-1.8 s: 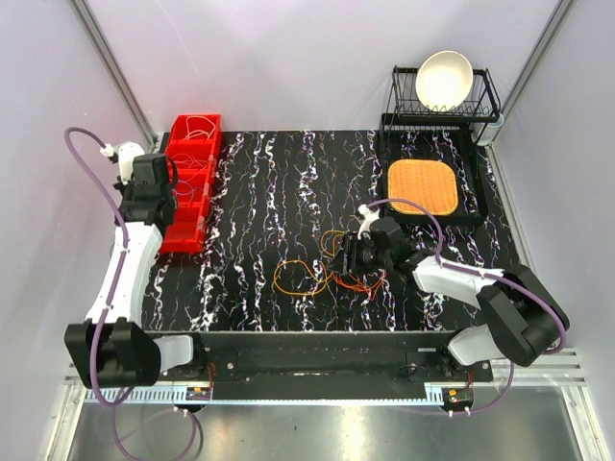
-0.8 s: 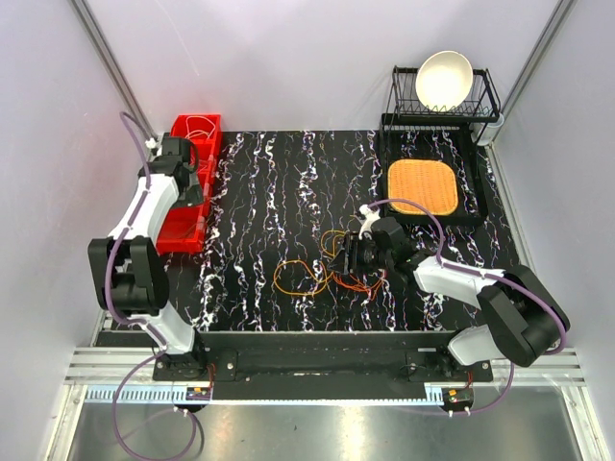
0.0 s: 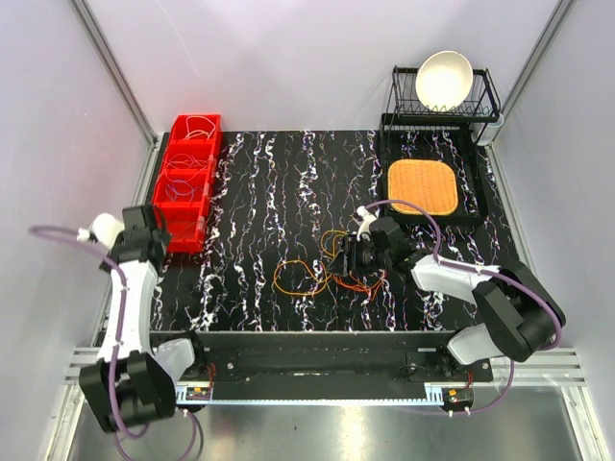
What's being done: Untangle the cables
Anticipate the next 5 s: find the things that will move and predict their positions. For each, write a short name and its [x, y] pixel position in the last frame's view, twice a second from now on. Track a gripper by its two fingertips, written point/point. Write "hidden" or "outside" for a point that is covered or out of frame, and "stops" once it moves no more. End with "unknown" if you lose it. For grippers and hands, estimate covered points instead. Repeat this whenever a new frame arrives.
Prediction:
thin dark cable: [177, 230] [170, 235] [166, 237] [166, 237] [166, 231] [166, 219] [168, 205] [169, 191] [171, 193] [171, 195] [170, 203]
left gripper: [166, 242]/[170, 238] [146, 261]/[149, 258] [136, 268]/[138, 265] [134, 265]/[136, 262] [130, 239]/[132, 236] [133, 199]/[135, 196] [140, 156]/[142, 153] [138, 146]/[140, 143] [151, 163]/[153, 160] [148, 158]/[150, 155] [146, 167]/[148, 164]

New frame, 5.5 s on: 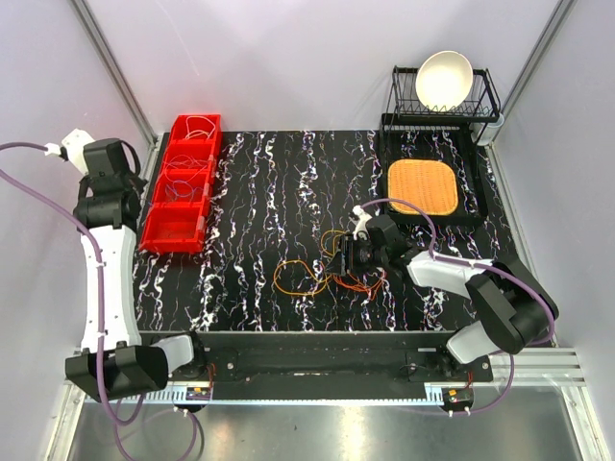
thin dark cable: [170, 213] [168, 218] [170, 221] [169, 219] [168, 218] [171, 221] [174, 224] [178, 229] [184, 245] [185, 239] [185, 237]
red four-compartment bin: [184, 184] [184, 184] [184, 184] [184, 184] [184, 184] [184, 184] [184, 184] [184, 184] [188, 199] [188, 193] [188, 191]
left gripper: [145, 183]/[147, 181] [136, 193]/[138, 190] [143, 197]/[145, 194] [141, 198]/[143, 195] [142, 206]/[144, 203] [147, 209]/[149, 205] [168, 199]/[170, 196] [185, 222]/[189, 219] [190, 238]/[195, 233] [179, 223]/[192, 210] [202, 219]/[214, 203]

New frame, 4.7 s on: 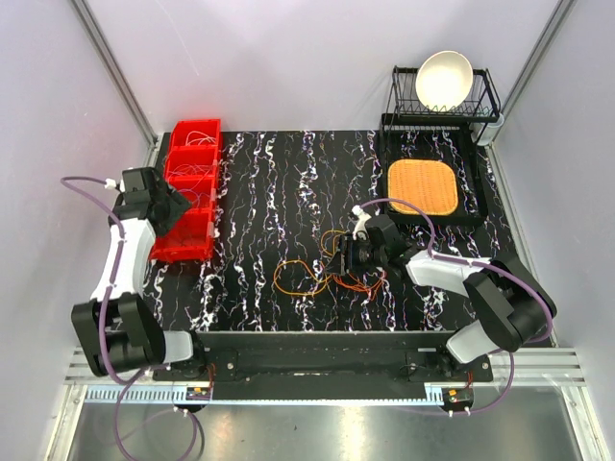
yellow cable: [315, 263] [315, 263] [315, 263] [315, 263] [316, 263] [313, 259] [303, 250] [293, 250] [292, 257] [292, 260] [292, 263]
left gripper: [176, 218]/[191, 204] [221, 221]/[231, 204] [264, 233]/[268, 216] [285, 247]/[289, 231] [269, 256]/[270, 237] [256, 258]/[255, 237] [253, 243]/[257, 224] [254, 220]/[268, 203] [261, 228]/[281, 219] [268, 239]/[285, 234] [277, 241]/[287, 236]
right gripper: [326, 270]/[332, 259] [326, 270]/[332, 259] [327, 269]/[332, 259] [322, 269]/[328, 258] [301, 270]/[306, 260] [296, 261]/[298, 255] [289, 237]/[291, 233] [286, 230]/[288, 227] [287, 235]/[289, 232] [287, 240]/[289, 238] [288, 242]/[290, 238]

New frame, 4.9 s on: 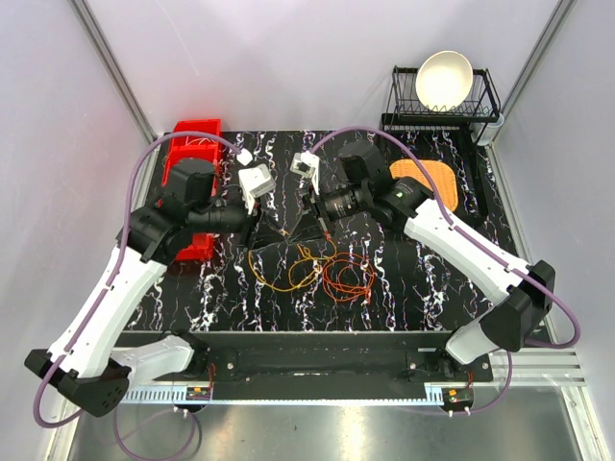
yellow cable: [291, 263] [294, 262] [285, 236] [232, 180] [193, 138] [181, 111] [182, 142] [180, 172] [181, 182] [182, 190] [185, 195]
left gripper: [274, 241]/[287, 236] [285, 239]/[287, 236] [262, 197]/[264, 194] [208, 143]/[210, 140] [159, 96]/[161, 93] [146, 72]/[147, 68] [161, 95]/[163, 91] [163, 141]/[164, 138] [158, 153]/[159, 150] [161, 164]/[163, 161] [171, 172]/[173, 169]
right gripper: [288, 241]/[290, 238] [287, 243]/[289, 239] [301, 230]/[301, 222] [315, 252]/[315, 241] [323, 270]/[323, 256] stops

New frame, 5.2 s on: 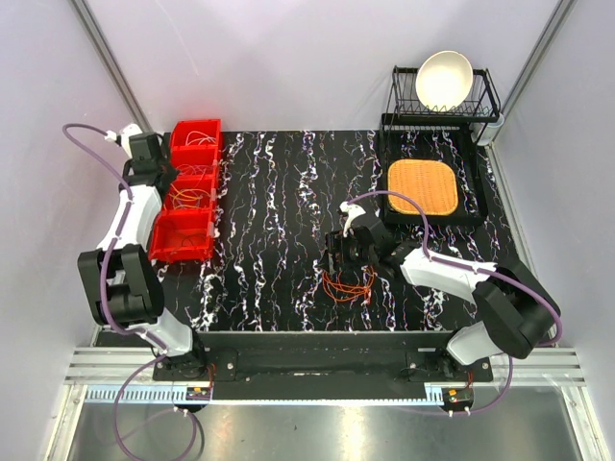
orange cable: [348, 278] [348, 278] [348, 278] [348, 278] [348, 278] [348, 278] [348, 278] [348, 279] [315, 237] [283, 205] [271, 211]
left gripper: [177, 175]/[179, 172] [185, 183]/[188, 179] [183, 183]/[187, 179] [189, 185]/[196, 167] [250, 216]/[242, 182] [311, 300]/[323, 275] [334, 312]/[354, 295] [348, 299]/[358, 292] [306, 220]/[310, 216] [266, 159]/[268, 155] [250, 159]/[251, 156]
right gripper: [319, 268]/[321, 255] [319, 268]/[321, 255] [319, 268]/[321, 255] [323, 268]/[325, 254] [342, 273]/[344, 258] [369, 290]/[373, 272] [374, 290]/[378, 273] [377, 288]/[381, 271] [369, 284]/[374, 267] [358, 283]/[364, 266] [346, 286]/[353, 271]

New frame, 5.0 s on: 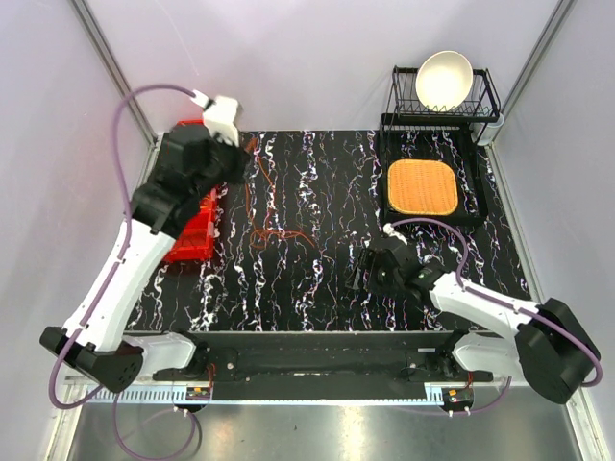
orange cable: [271, 211] [211, 170] [170, 184] [162, 207] [153, 196] [147, 182] [161, 198] [155, 194] [155, 200] [160, 213] [168, 217]
left gripper: [249, 159]/[251, 156] [186, 134]/[188, 130] [148, 130]/[150, 127] [140, 132]/[141, 128] [131, 118]/[133, 114] [124, 105]/[126, 101] [146, 131]/[148, 127] [134, 134]/[136, 130] [135, 147]/[137, 143] [148, 162]/[150, 158] [160, 171]/[161, 167]

